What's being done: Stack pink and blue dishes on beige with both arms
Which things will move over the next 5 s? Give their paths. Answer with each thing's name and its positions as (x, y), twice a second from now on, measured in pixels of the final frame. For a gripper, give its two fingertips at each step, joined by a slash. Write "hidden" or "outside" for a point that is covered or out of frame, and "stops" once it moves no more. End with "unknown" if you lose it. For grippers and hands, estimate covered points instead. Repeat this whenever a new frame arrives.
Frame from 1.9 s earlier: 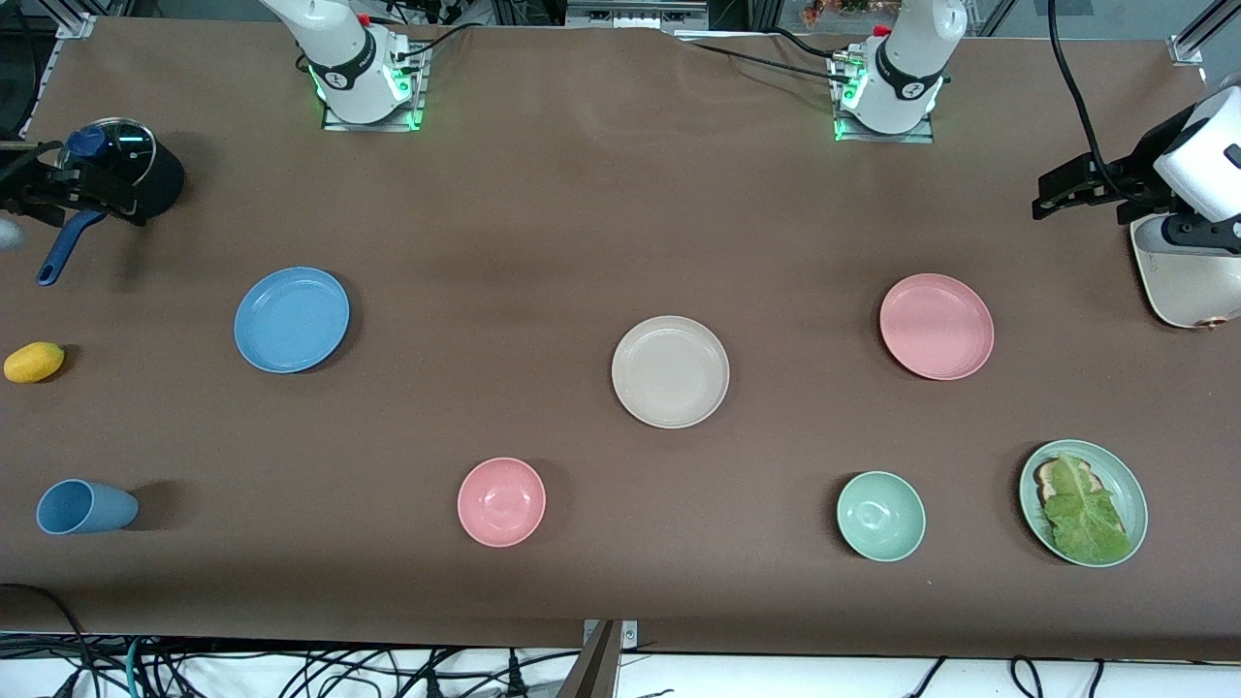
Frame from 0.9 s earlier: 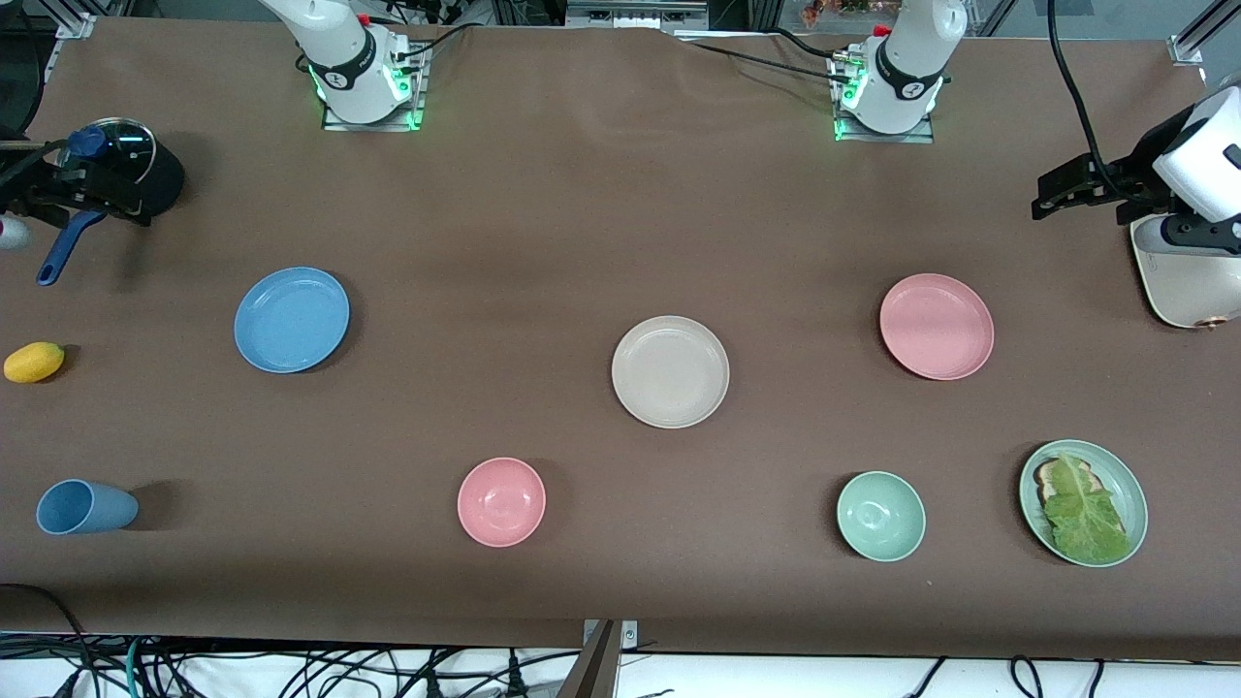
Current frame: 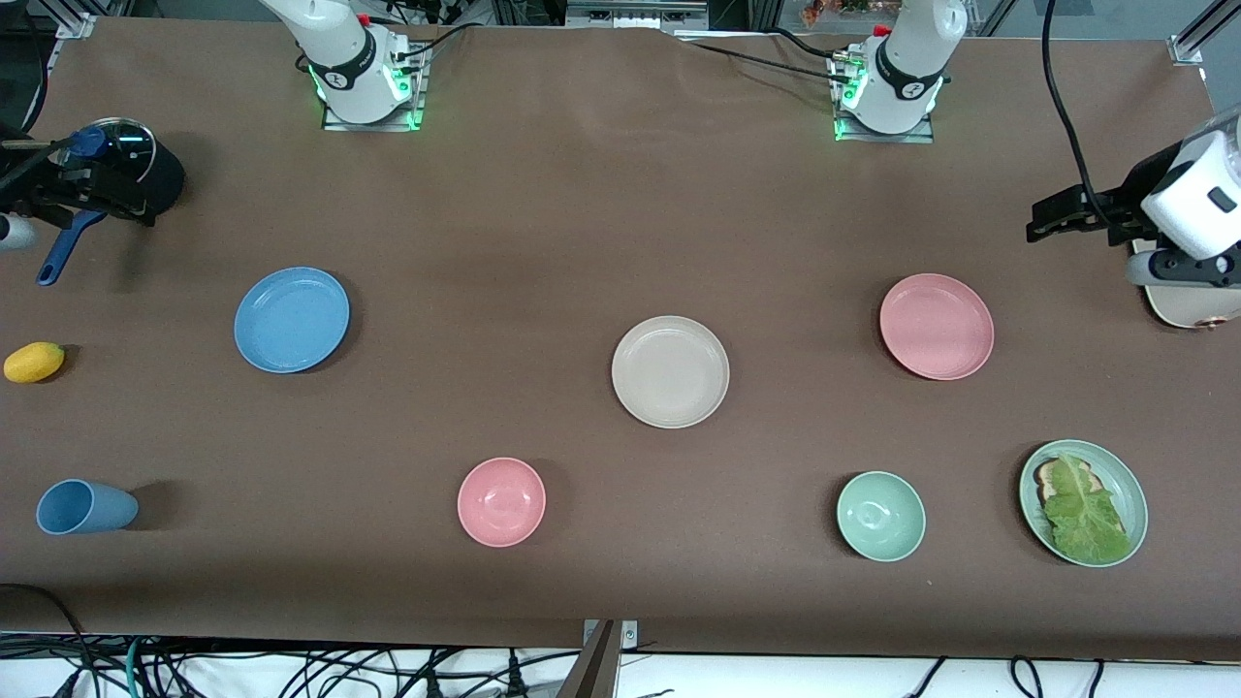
robot's left gripper: (1031, 233)/(1106, 236) (1002, 287)/(1073, 292) (970, 337)/(1036, 341) (975, 353)/(1038, 359) (1003, 353)/(1061, 362) (1017, 348)/(1067, 358) (1016, 344)/(1060, 356) (997, 338)/(1039, 348) (978, 322)/(1018, 332) (965, 315)/(1002, 323) (956, 315)/(991, 323)

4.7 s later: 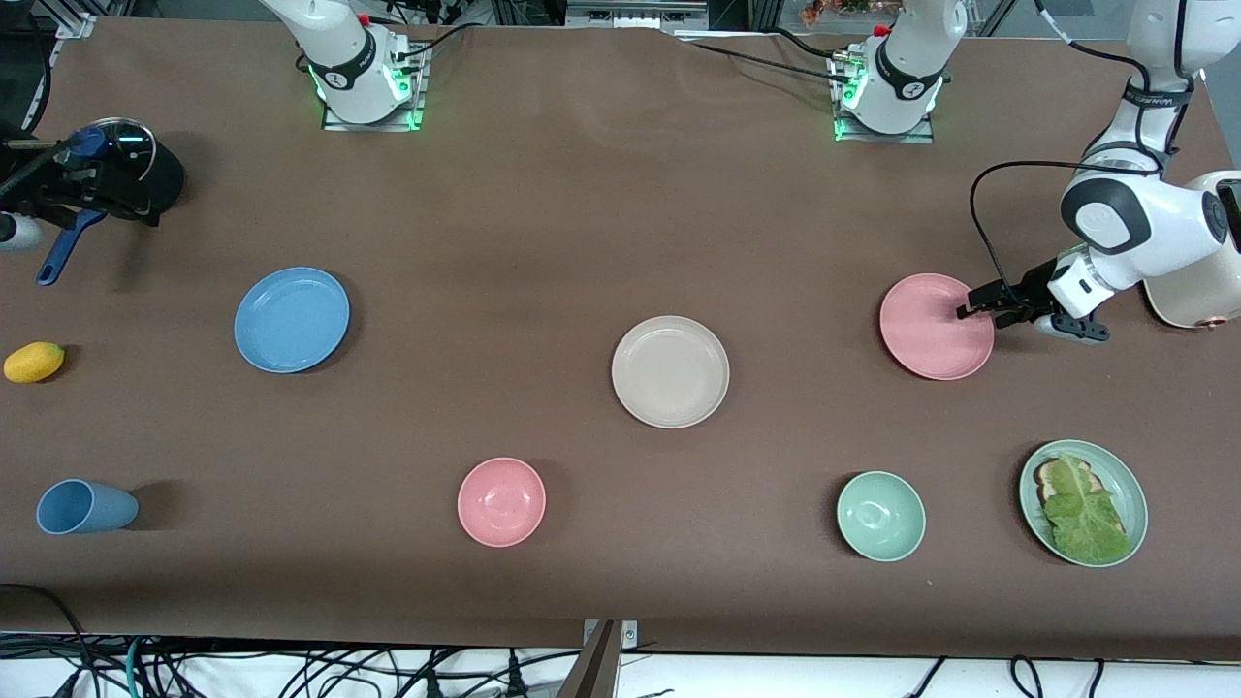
pink plate: (937, 326) (931, 323) (926, 321) (924, 325) (925, 337) (927, 349) (862, 359) (795, 360) (738, 360) (704, 364) (671, 368)
robot's left gripper: (960, 315)/(996, 323) (957, 316)/(988, 323) (968, 322)/(972, 323) (975, 329)/(977, 329) (1000, 347)/(1002, 347) (994, 357)/(996, 357) (919, 362)/(921, 363) (847, 353)/(849, 353) (787, 352)/(790, 352) (743, 354)/(746, 354) (720, 358)/(723, 357)

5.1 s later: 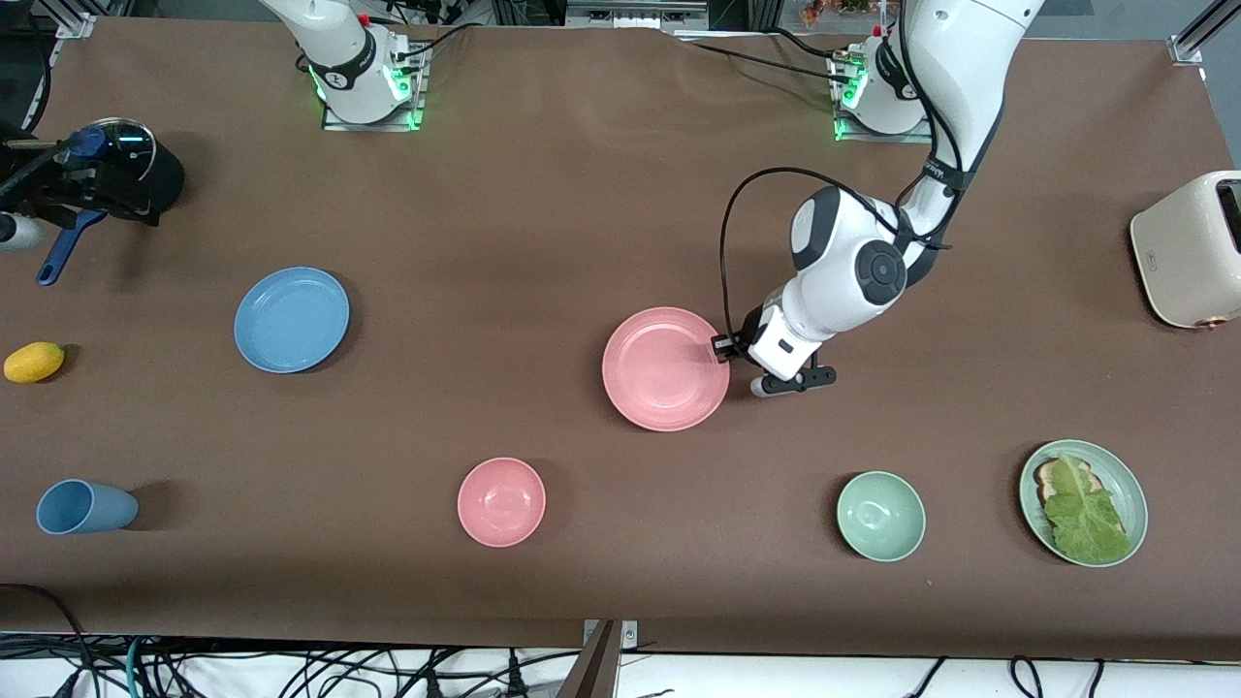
blue plate: (291, 320) (291, 320) (291, 320) (291, 320) (291, 320) (291, 320) (291, 320) (291, 320) (291, 322) (300, 321) (359, 312)
robot's left gripper: (719, 357)/(722, 357) (727, 355)/(729, 355) (729, 355)/(731, 354) (728, 354)/(731, 354) (725, 356)/(736, 355) (734, 365)/(759, 363) (804, 375)/(841, 377) (884, 383)/(924, 392) (971, 380)/(1017, 392) (1006, 350)/(1056, 362) (1016, 317)/(1080, 323)
robot's right gripper: (76, 223)/(153, 220) (76, 223)/(153, 220) (76, 223)/(153, 220) (79, 223)/(155, 221) (139, 260)/(204, 260) (171, 289)/(218, 288) (213, 307)/(246, 308) (228, 308)/(254, 310) (246, 314)/(249, 314) (248, 315)/(250, 315) (272, 315)/(274, 315)

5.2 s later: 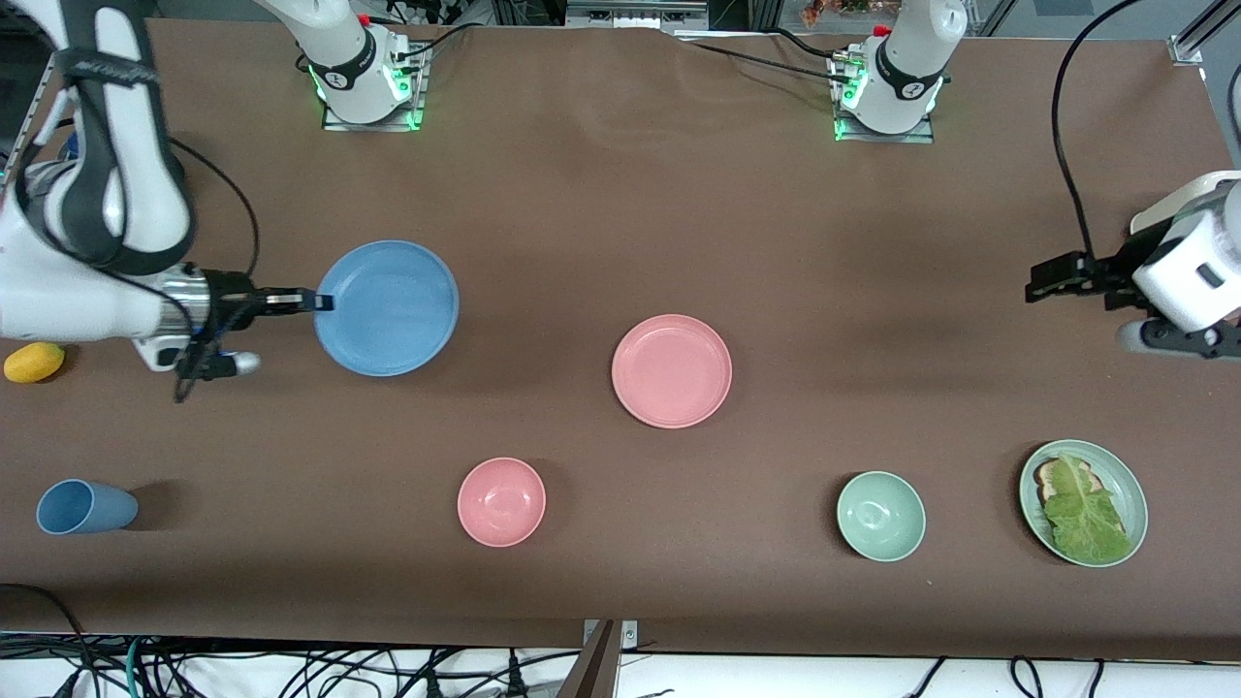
blue plate: (386, 308) (519, 319) (625, 342) (662, 360) (675, 366) stops
robot's left gripper: (1030, 294)/(1103, 301) (1072, 247)/(1150, 253) (1064, 207)/(1139, 213) (1063, 201)/(1138, 207) (1054, 197)/(1131, 204) (1049, 200)/(1126, 208) stops
robot's right gripper: (324, 305)/(326, 304) (464, 305)/(466, 305) (573, 332)/(576, 332) (613, 340)/(616, 341) (625, 347)/(627, 348) (614, 346)/(639, 351) (587, 346)/(635, 349) (499, 326)/(557, 324) (416, 306)/(480, 304) (312, 278)/(386, 275) (272, 281)/(347, 276)

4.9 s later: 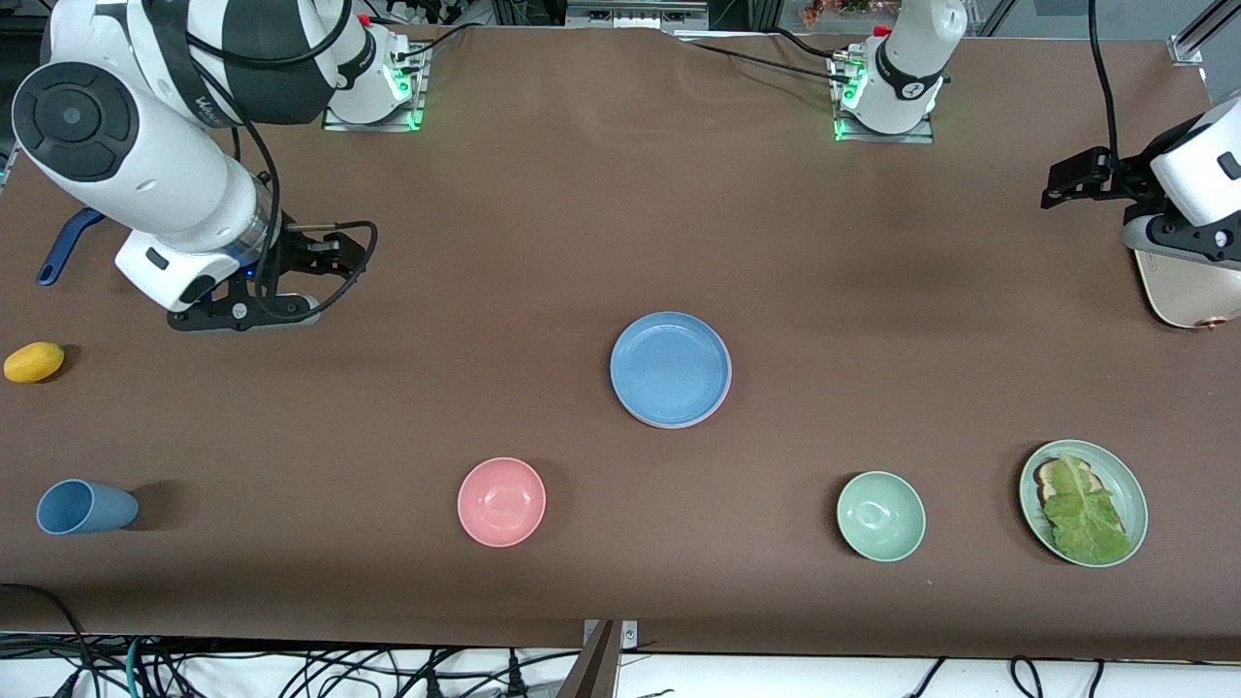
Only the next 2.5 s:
robot's right gripper: (272, 281)/(348, 276) (261, 279)/(337, 275) (151, 255)/(229, 249) (117, 236)/(196, 227) (96, 209)/(173, 202) (96, 207)/(175, 205)

